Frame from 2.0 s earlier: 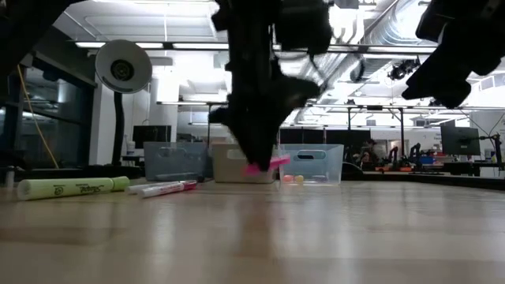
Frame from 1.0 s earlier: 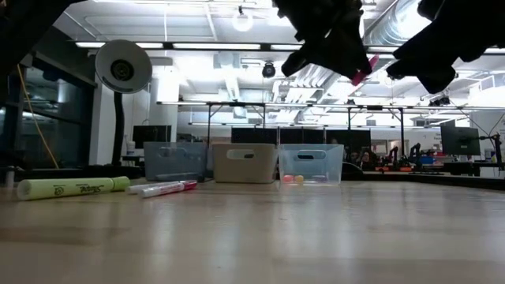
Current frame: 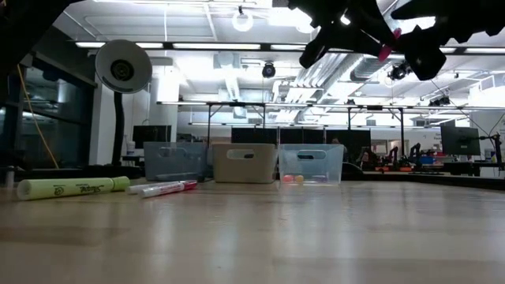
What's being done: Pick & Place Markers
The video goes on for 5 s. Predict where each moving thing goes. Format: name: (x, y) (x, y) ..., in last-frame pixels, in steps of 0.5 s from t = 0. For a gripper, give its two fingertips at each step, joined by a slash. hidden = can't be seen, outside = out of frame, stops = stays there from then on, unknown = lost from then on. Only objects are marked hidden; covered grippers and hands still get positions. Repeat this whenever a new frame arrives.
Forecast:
pink highlighter: (390, 45) (392, 43) (392, 46) (392, 54) (391, 62) (386, 70) (359, 79) (324, 90) (303, 117) (303, 151) (305, 162)
robot's left gripper: (385, 54)/(391, 47) (388, 51)/(395, 44) (387, 52)/(395, 43) (377, 63)/(394, 44) (331, 68)/(346, 55) (324, 91)/(338, 77) (275, 76)/(286, 59) (235, 50)/(241, 33) (220, 12)/outside (208, 15)/outside (204, 19)/outside
robot's right gripper: (390, 16)/(380, 42) (388, 31)/(384, 42) (388, 32)/(386, 37) (389, 37)/(387, 41) (391, 45)/(389, 49) (385, 54)/(384, 58) (360, 62)/(360, 66) (319, 74)/(320, 76) (300, 108)/(303, 110) (298, 148)/(301, 149) (307, 155)/(310, 157)

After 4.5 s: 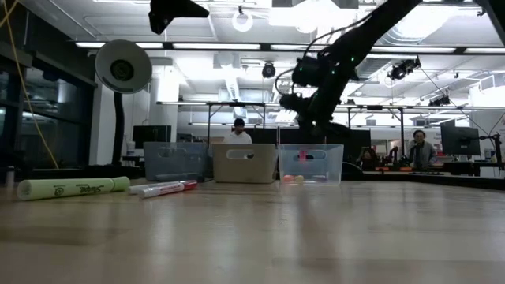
pink highlighter: (303, 151) (305, 162) (306, 174) (307, 178) stops
yellow highlighter: (73, 187) (73, 187) (73, 187) (73, 187) (73, 187) (73, 187) (70, 187) (62, 187) (54, 187) (11, 183) hidden
robot's left gripper: (208, 15)/outside (204, 19)/outside (202, 18)/outside (200, 23)/(200, 4) (201, 39)/(204, 20) (174, 88)/(184, 75) (120, 123)/(137, 115) (77, 164)/(98, 162) (74, 185)/(97, 185) (88, 182)/(110, 182) (57, 135)/(77, 142)
robot's right gripper: (298, 148)/(301, 149) (307, 155)/(310, 157) (303, 154)/(310, 157) (302, 109)/(309, 114) (324, 58)/(328, 64) (344, 26)/(346, 34) (372, 26)/(372, 34) (382, 13)/(380, 22) (392, 5)/(388, 16) stops

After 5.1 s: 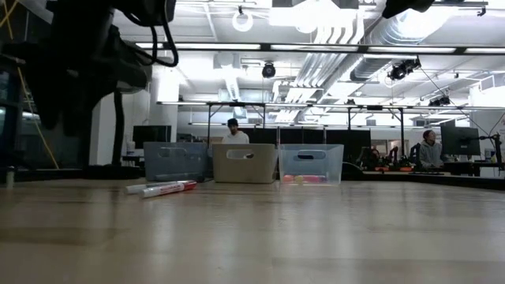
robot's left gripper: (53, 129)/(72, 136) outside/(15, 132) outside outside outside outside outside outside outside outside outside
robot's right gripper: (390, 7)/(386, 16) (386, 8)/(383, 16) (382, 2)/(379, 11) outside/(375, 6) stops

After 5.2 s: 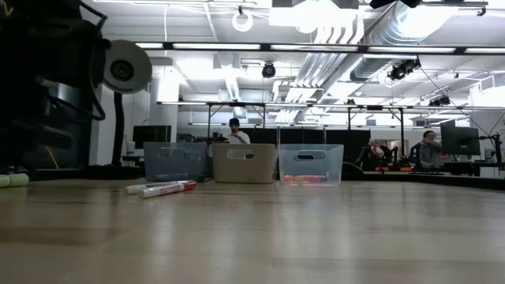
yellow highlighter: (4, 181) (6, 181) (11, 181) (53, 168) (150, 115) (232, 80) (252, 103) (248, 131) (245, 147) (245, 147) hidden
robot's left gripper: outside outside outside (35, 178)/(44, 179) (152, 117)/(161, 113) (242, 85)/(250, 80) (254, 105)/(260, 102) (249, 130)/(255, 128) (243, 146)/(249, 145) (242, 146)/(251, 144) (241, 144)/(252, 142)
robot's right gripper: outside/(373, 6) outside/(373, 6) (383, 6)/(380, 14) (406, 10)/(404, 18) (411, 14)/(410, 21) (411, 12)/(410, 20) (429, 8)/(425, 18) (438, 29)/(437, 35) (428, 29)/(428, 35) stops

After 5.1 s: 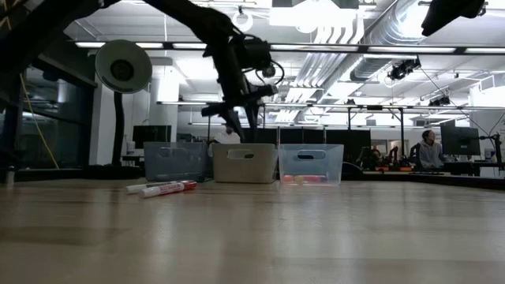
robot's left gripper: (243, 138)/(254, 136) (233, 117)/(243, 116) (224, 106)/(237, 105) (206, 110)/(221, 110) (193, 127)/(211, 125) (149, 166)/(166, 166) (142, 179)/(159, 179) (139, 193)/(156, 193) (133, 202)/(147, 203) (137, 203)/(142, 204) (147, 186)/(152, 187)
robot's right gripper: (425, 29)/(426, 35) (429, 29)/(429, 35) (433, 22)/(431, 30) (433, 22)/(431, 30) (429, 23)/(427, 30) (424, 21)/(422, 28) (421, 18)/(420, 25) (422, 18)/(421, 25) (423, 18)/(421, 25) (423, 18)/(421, 25) (433, 23)/(431, 31)

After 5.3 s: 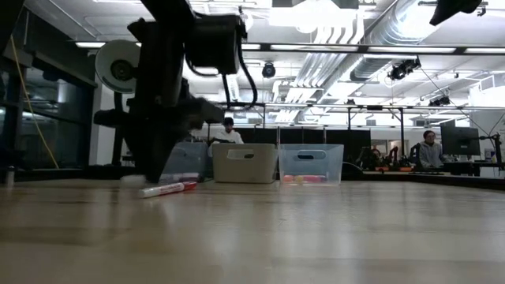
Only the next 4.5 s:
white marker: (159, 179) (183, 153) (206, 128) (196, 136) (185, 144) (175, 152) (175, 173) stops
robot's left gripper: (148, 183)/(152, 183) (186, 142)/(190, 141) (201, 132)/(205, 131) (199, 135)/(202, 134) (183, 146)/(186, 146) (177, 151)/(181, 150) (177, 148)/(186, 146) (183, 107)/(193, 105) (184, 91)/(196, 89) (171, 94)/(188, 91)
robot's right gripper: (438, 18)/(435, 25) (451, 48)/(448, 56) (450, 66)/(446, 76) (432, 64)/(430, 73) (428, 63)/(427, 73) (428, 64)/(428, 73) (439, 65)/(436, 75) (442, 65)/(439, 75) (453, 63)/(448, 74) (452, 59)/(447, 71)

